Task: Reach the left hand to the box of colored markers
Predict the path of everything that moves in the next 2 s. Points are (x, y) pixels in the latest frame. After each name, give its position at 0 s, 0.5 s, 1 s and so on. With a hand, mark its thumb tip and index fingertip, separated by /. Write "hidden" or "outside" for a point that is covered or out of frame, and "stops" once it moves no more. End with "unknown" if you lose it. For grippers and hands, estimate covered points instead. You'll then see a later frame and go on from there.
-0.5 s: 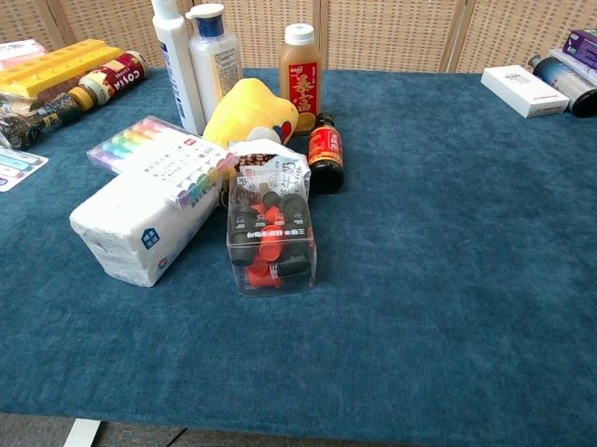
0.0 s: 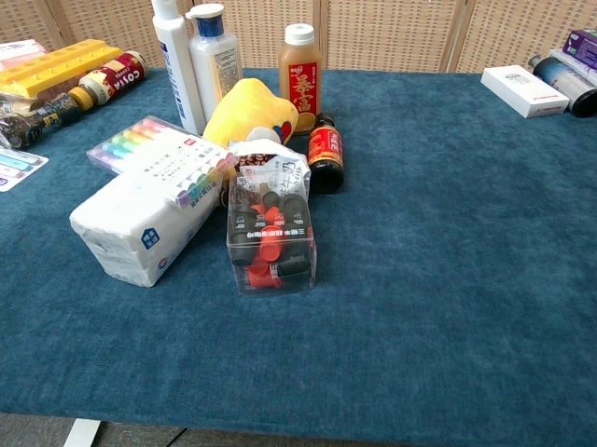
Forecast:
clear box of colored markers: (162, 160) (162, 160) (162, 160) (177, 165) (177, 157)
left robot hand: outside (0, 154)/(63, 62) (93, 182)/(168, 91) (145, 203)/(216, 131) (155, 193)/(213, 131)

